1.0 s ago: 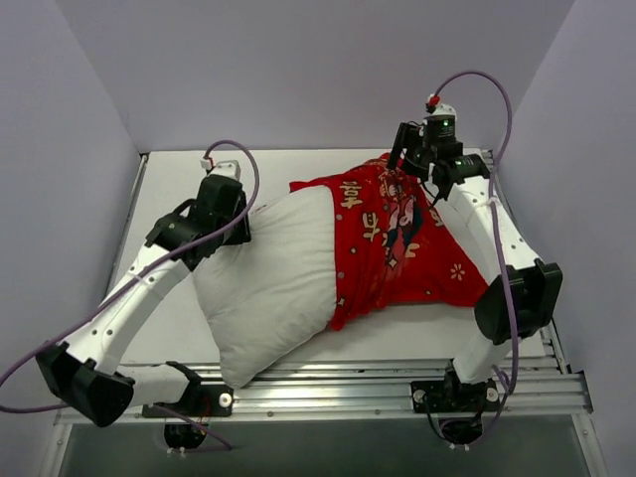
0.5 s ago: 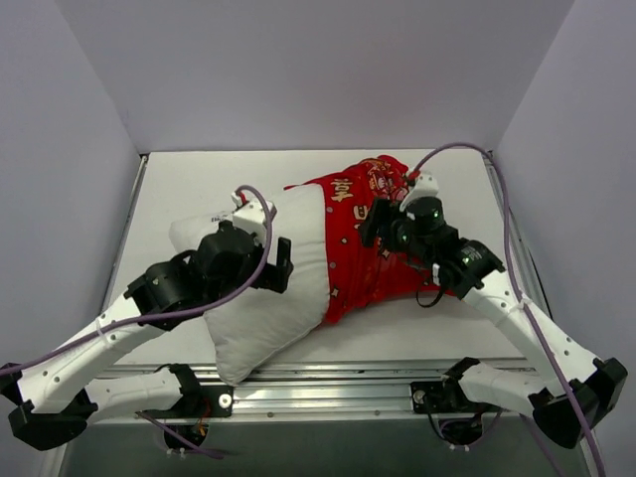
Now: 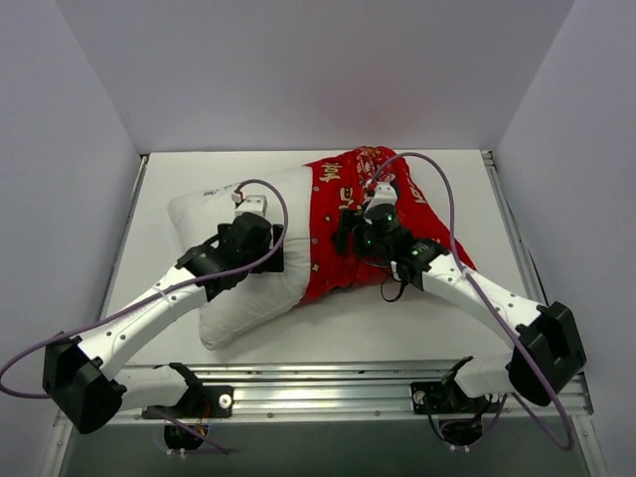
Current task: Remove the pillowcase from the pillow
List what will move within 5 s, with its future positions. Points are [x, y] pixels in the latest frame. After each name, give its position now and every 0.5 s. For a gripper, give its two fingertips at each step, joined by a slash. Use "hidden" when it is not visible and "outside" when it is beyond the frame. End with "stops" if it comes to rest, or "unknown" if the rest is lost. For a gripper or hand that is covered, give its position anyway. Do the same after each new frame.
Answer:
white pillow: [288, 238] [281, 217] [281, 216] [282, 214] [281, 214] [279, 207] [284, 204] [246, 241] [258, 176] [235, 208] [234, 236]
red patterned pillowcase: [372, 223] [374, 203] [374, 202] [374, 202] [374, 203] [379, 195] [412, 201] [450, 219] [463, 158] [441, 187] [419, 220]
robot's left gripper: [244, 253]/[280, 255] [283, 256]/[314, 279] [270, 272]/[301, 288] [280, 275]/[282, 276] [283, 273]/[283, 273] [276, 252]/[276, 252] [224, 209]/[225, 209] [165, 201]/[166, 201] [183, 141]/[183, 141] [168, 168]/[169, 168] [171, 244]/[172, 244]
robot's right gripper: [336, 238]/[363, 238] [337, 218]/[365, 218] [345, 239]/[374, 238] [338, 247]/[365, 247] [326, 252]/[351, 252] [369, 230]/[370, 230] [449, 183]/[449, 184] [490, 168]/[491, 169] [510, 87]/[511, 88] [478, 132]/[479, 133] [405, 250]/[408, 251]

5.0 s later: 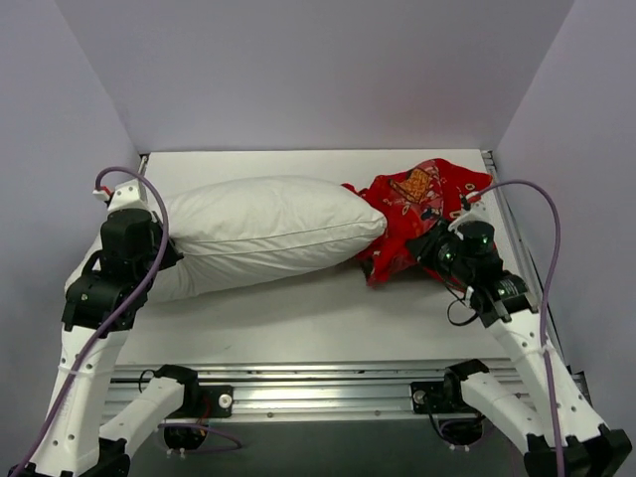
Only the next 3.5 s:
white pillow: [233, 236] [254, 228] [267, 213] [256, 211] stops
red patterned pillowcase: [419, 219] [418, 245] [417, 260] stops
robot's left gripper: [169, 242]/[170, 242] [223, 284]/[224, 284] [204, 238]/[206, 236] [143, 214]/[176, 192] [59, 213]/[110, 193] [4, 260]/[59, 233] [12, 259]/[65, 231] [21, 257]/[73, 230]
robot's right gripper: [408, 244]/[409, 244] [399, 277]/[424, 287] [422, 242]/[452, 252] [467, 220]/[507, 234] [567, 209]/[621, 235] [618, 223]/outside [616, 220]/outside [604, 218]/outside

